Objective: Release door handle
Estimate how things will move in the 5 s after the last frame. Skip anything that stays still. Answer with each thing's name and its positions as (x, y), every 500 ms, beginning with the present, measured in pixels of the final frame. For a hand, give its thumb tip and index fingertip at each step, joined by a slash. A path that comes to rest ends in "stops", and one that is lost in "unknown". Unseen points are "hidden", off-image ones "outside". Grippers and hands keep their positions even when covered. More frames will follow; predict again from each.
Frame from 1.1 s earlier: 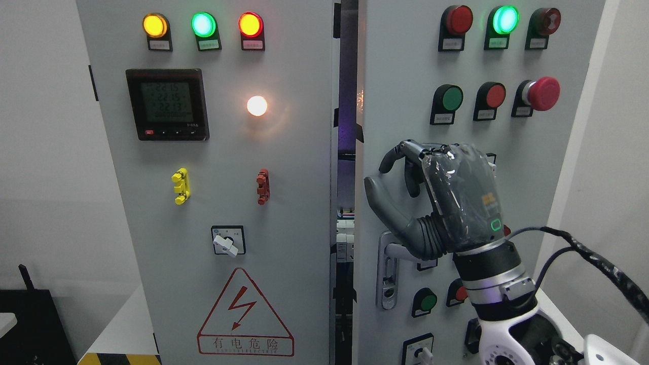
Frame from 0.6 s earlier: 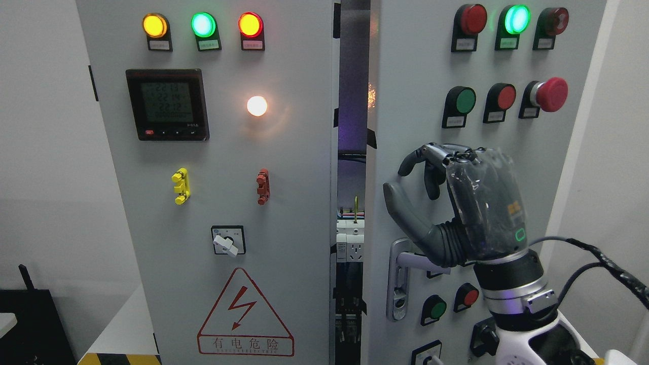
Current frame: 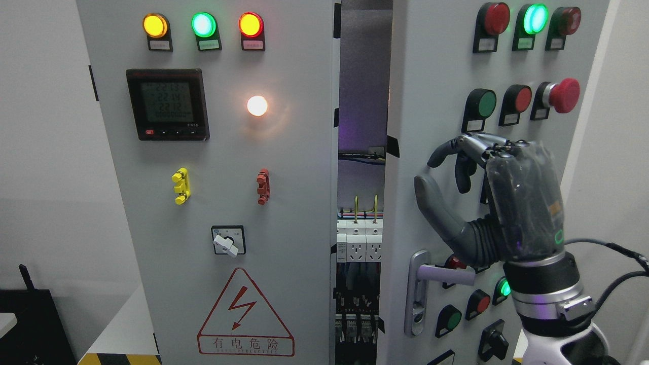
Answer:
grey cabinet door with buttons: (484, 174) (495, 175) stops
robot hand: (420, 178)/(432, 164) (455, 182)/(464, 167) (511, 184)/(513, 174) (594, 211)/(599, 205) outside outside outside outside outside outside outside

